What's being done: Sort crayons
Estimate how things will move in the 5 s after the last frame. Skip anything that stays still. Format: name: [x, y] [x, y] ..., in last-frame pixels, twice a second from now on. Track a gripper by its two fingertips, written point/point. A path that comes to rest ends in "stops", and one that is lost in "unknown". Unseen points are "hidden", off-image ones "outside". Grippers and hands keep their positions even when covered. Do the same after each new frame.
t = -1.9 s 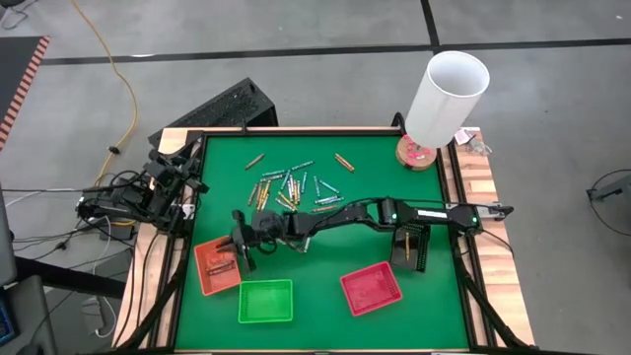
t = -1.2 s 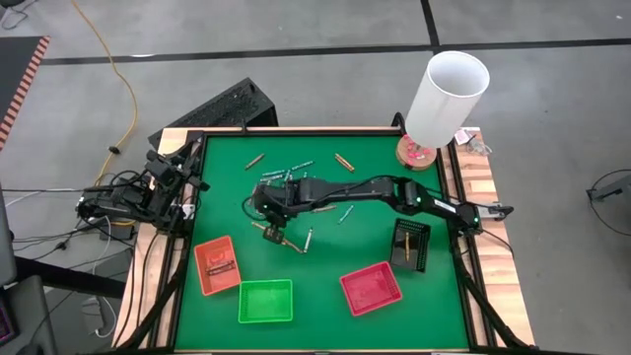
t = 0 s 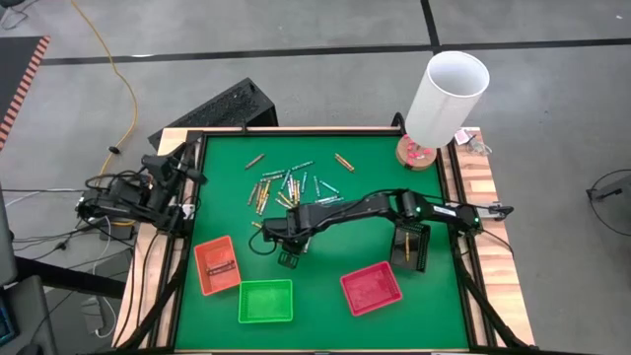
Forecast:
brown crayon: hidden hidden hidden hidden hidden hidden [221, 238] [213, 251] [211, 257] [213, 253] [215, 250]
robot's right gripper: [291, 248]/[294, 240] [290, 247]/[293, 240] [293, 247]/[295, 243] [293, 241]/[293, 240] [276, 234]/[276, 234] [240, 232]/[240, 231] [225, 238]/[225, 238] [215, 253]/[215, 253] [213, 257]/[212, 256] [216, 252]/[216, 252] [218, 251]/[218, 251]

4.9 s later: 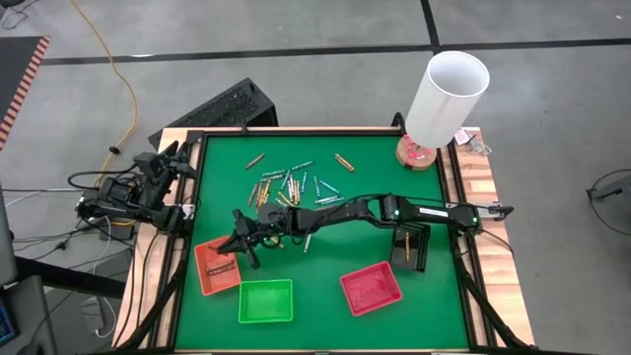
robot's right gripper: [218, 250]/[218, 250] [219, 255]/[219, 255] [220, 256]/[220, 256] [220, 256]/[220, 254] [221, 255]/[221, 253] [221, 256]/[221, 252] [223, 233]/[223, 229] [241, 197]/[242, 194] [246, 181]/[248, 177] [254, 194]/[256, 191] [271, 196]/[272, 192]

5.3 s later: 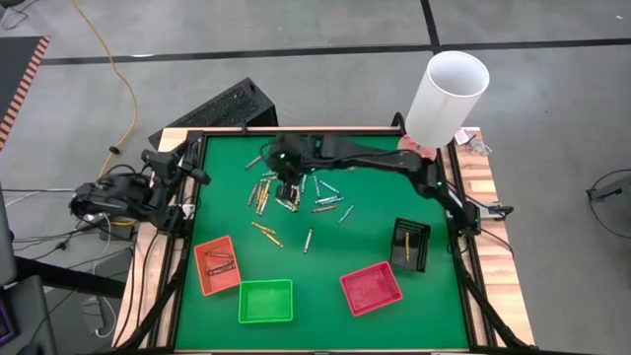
brown crayon: [254, 161] [254, 161] [254, 161] [254, 161] [254, 161] [254, 161] [254, 161] [254, 161] [255, 159] [254, 145] [246, 120]
robot's left gripper: [185, 139]/[194, 142] [222, 154]/[228, 161] [240, 183]/[240, 192] [244, 159]/[248, 166] [250, 149]/[255, 153] [245, 158]/[250, 163] [244, 156]/[250, 165] [247, 165]/[251, 171] [249, 168]/[249, 169] [253, 155]/[253, 155] [243, 131]/[243, 131]
robot's right gripper: [277, 173]/[278, 169] [285, 164]/[286, 160] [292, 165]/[293, 161] [296, 163]/[297, 159] [307, 168]/[308, 164] [309, 169]/[310, 164] [309, 169]/[310, 165] [309, 169]/[310, 165] [307, 169]/[308, 165] [286, 169]/[287, 164] [280, 162]/[281, 159]

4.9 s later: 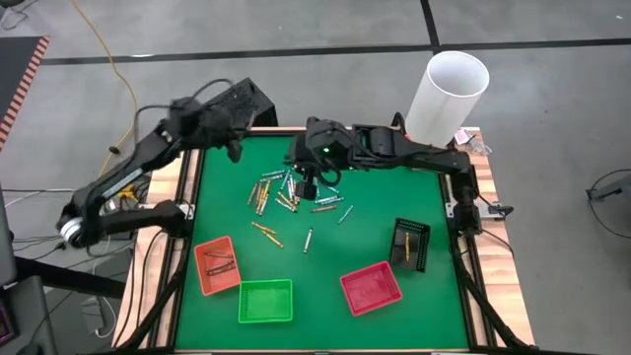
brown crayon: [249, 122] [226, 128] [225, 136] [234, 145] [244, 153] [248, 155] [248, 157] [249, 159] [253, 162] [245, 184] [229, 217]
robot's left gripper: [247, 132]/[247, 132] [225, 138]/[225, 138] [225, 145]/[225, 145] [234, 153]/[234, 153] [247, 160]/[247, 160] [244, 160]/[244, 160] [249, 163]/[249, 163] [249, 162]/[249, 165] [240, 153]/[246, 167] [219, 141]/[228, 152] [219, 142]/[228, 153]
robot's right gripper: [284, 161]/[284, 158] [256, 166]/[256, 162] [242, 164]/[243, 153] [243, 156]/[247, 140] [241, 163]/[244, 147] [241, 162]/[244, 150] [243, 160]/[244, 155] [244, 158]/[244, 158] [245, 159]/[245, 159] [252, 199]/[252, 199] [232, 230]/[232, 230]

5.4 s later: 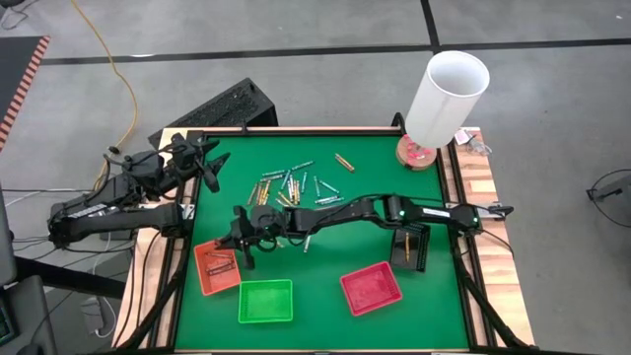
brown crayon: [217, 244] [215, 252] [215, 257] stops
robot's left gripper: [219, 143]/[228, 153] [220, 144]/[229, 155] [220, 144]/[229, 155] [220, 144]/[229, 155] [220, 147]/[229, 158] [235, 162]/[243, 173] [243, 176]/[252, 184] [247, 186]/[255, 194] [247, 192]/[255, 200] [249, 195]/[254, 200] [250, 200]/[254, 205]
robot's right gripper: [216, 245]/[216, 245] [218, 253]/[218, 253] [221, 259]/[220, 258] [221, 260]/[220, 256] [222, 237]/[222, 232] [274, 193]/[274, 188] [297, 177]/[298, 171] [302, 178]/[302, 173] [303, 179]/[303, 173] [303, 180]/[303, 175] [304, 185]/[304, 179]

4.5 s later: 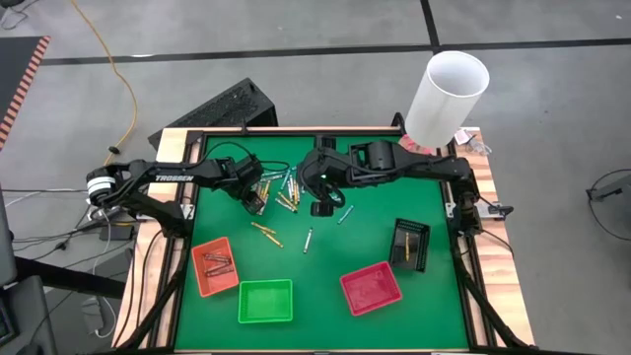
brown crayon: hidden hidden hidden hidden [252, 166] [251, 167] [251, 170] [264, 180] stops
robot's left gripper: [249, 195]/[254, 200] [250, 200]/[254, 205] [250, 203]/[251, 203] [253, 188]/[253, 188] [245, 167]/[245, 167] [239, 170]/[239, 170] [251, 175]/[251, 175] [263, 184]/[263, 184] [261, 186]/[261, 186] [262, 186]/[262, 186] [267, 188]/[267, 188]
robot's right gripper: [303, 180]/[303, 175] [304, 185]/[304, 179] [304, 186]/[304, 180] [308, 173]/[309, 168] [294, 179]/[294, 173] [276, 172]/[277, 166] [274, 176]/[275, 171] [273, 183]/[273, 178] [272, 185]/[273, 180] [271, 186]/[273, 171] [271, 188]/[272, 172]

